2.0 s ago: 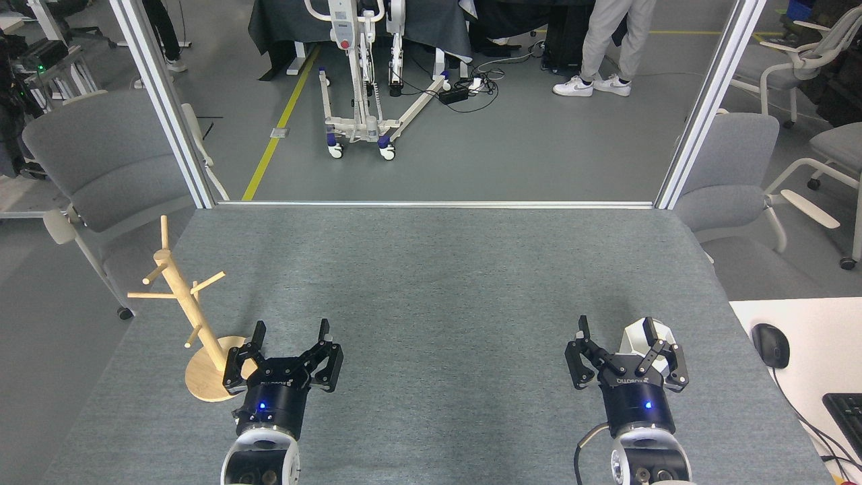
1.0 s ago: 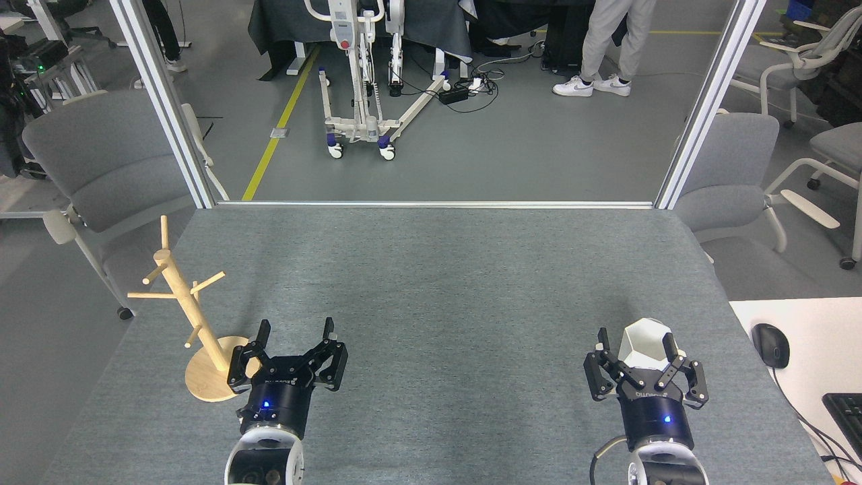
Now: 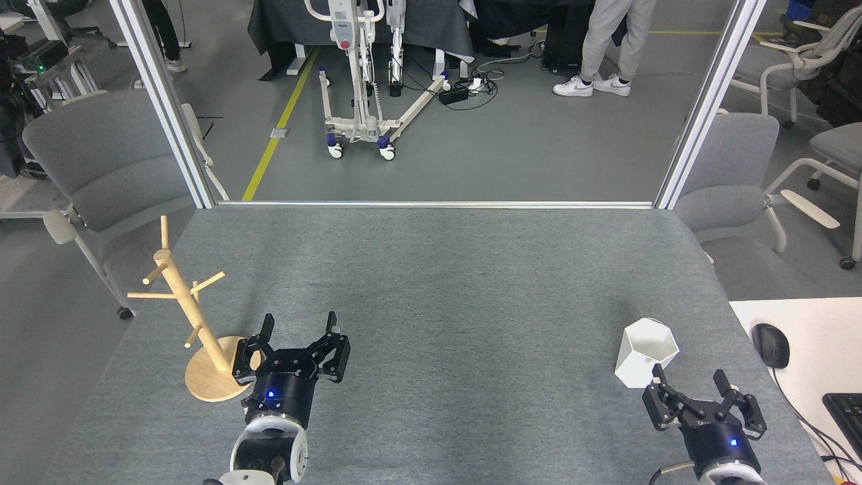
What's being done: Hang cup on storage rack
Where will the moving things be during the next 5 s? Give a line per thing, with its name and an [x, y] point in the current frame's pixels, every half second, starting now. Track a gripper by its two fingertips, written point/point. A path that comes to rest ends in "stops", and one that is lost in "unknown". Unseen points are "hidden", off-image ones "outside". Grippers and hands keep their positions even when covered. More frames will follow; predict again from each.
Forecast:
robot's right gripper: [717, 373]/[660, 369] [694, 365]/[639, 364] [692, 368]/[637, 367] [688, 359]/[634, 357] [682, 352]/[629, 350] [675, 347]/[622, 345] [673, 347]/[622, 344] [671, 343]/[620, 340] [671, 345]/[620, 343] [667, 334]/[629, 332] [653, 333]/[638, 332]

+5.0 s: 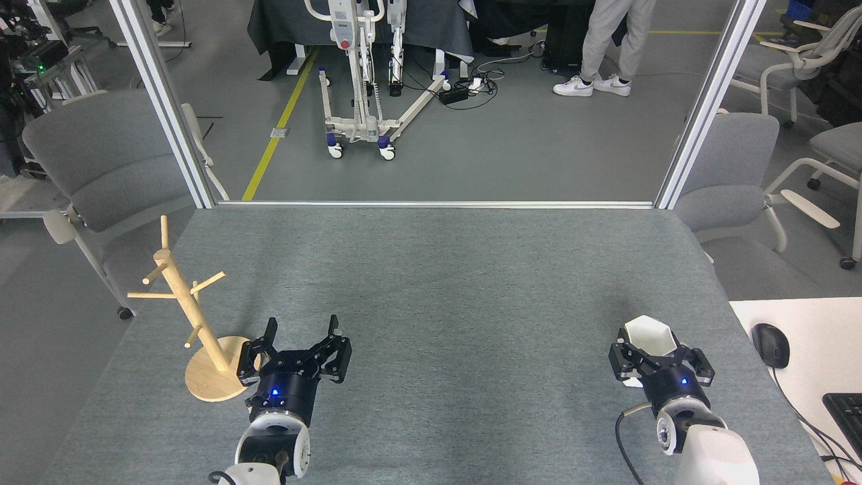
white faceted cup: [645, 350] [675, 310] [670, 263] [617, 258] [572, 270] [539, 288] [525, 291] [517, 294] [513, 300] [509, 302] [501, 303]
robot's left gripper: [279, 318]/[334, 316] [281, 309]/[336, 309] [309, 325]/[364, 338] [394, 324]/[444, 357] [454, 303]/[500, 343] [483, 294]/[528, 335] [499, 305]/[542, 348] [502, 296]/[545, 338] [519, 319]/[523, 324] [516, 324]/[516, 324] [511, 327]/[511, 327]
robot's right gripper: [653, 333]/[638, 332] [686, 290]/[670, 289] [684, 242]/[668, 240] [627, 240]/[613, 237] [580, 254]/[569, 251] [546, 274]/[535, 272] [533, 275]/[525, 274] [522, 278]/[514, 276] [516, 287]/[509, 286] [540, 298]/[479, 288] [530, 260]/[467, 254]

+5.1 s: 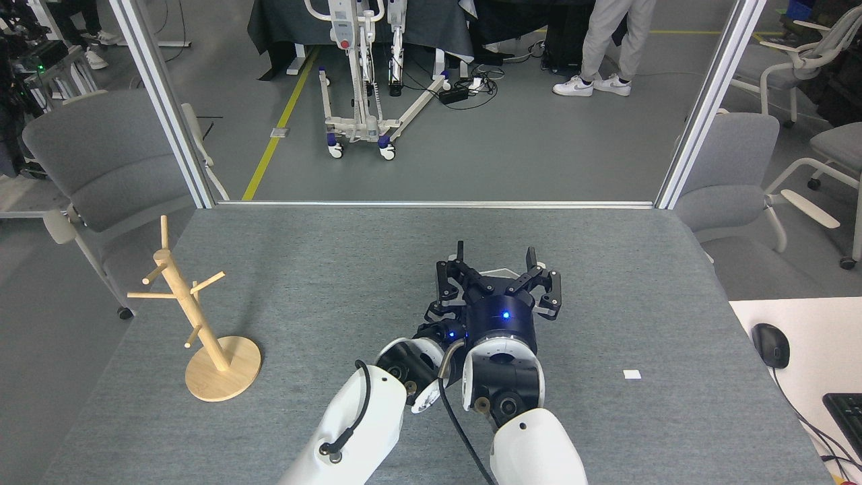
white faceted cup: [500, 303] [450, 319] [357, 396] [159, 420] [60, 385] [72, 344] [92, 322] [111, 320] [130, 322] [140, 329] [158, 331]
robot's left gripper: [508, 322]/[508, 322] [454, 337]/[454, 337] [375, 407]/[375, 407] [187, 422]/[187, 422] [83, 386]/[83, 386] [92, 346]/[92, 346] [107, 327]/[107, 327] [127, 324]/[127, 324] [140, 328]/[142, 328] [116, 333]/[176, 340] [141, 352]/[201, 356]
robot's right gripper: [531, 248]/[466, 242] [658, 214]/[600, 189] [734, 297]/[676, 287] [710, 361]/[650, 356] [703, 363]/[642, 358] [690, 343]/[630, 339] [681, 343]/[622, 339] [676, 341]/[617, 338] [669, 345]/[610, 341] [667, 346]/[608, 343] [660, 351]/[602, 347]

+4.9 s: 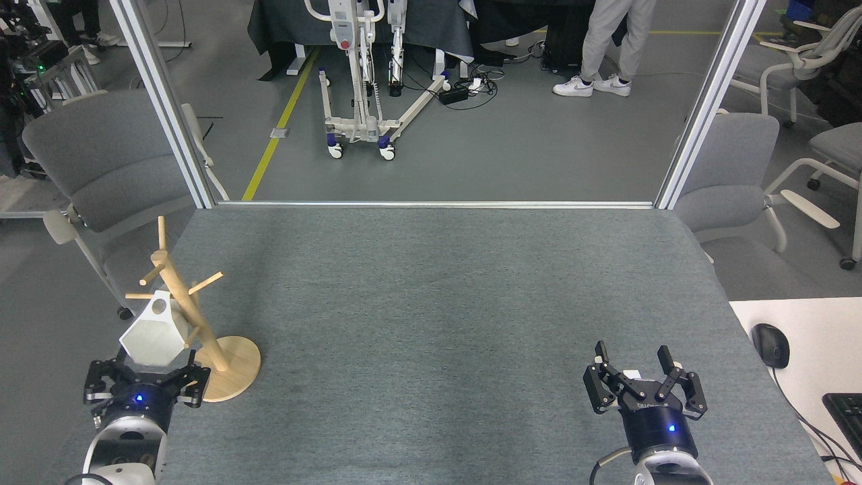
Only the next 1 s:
robot's left gripper: [133, 347]/[194, 352] [198, 378]/[254, 380] [318, 310]/[372, 318]

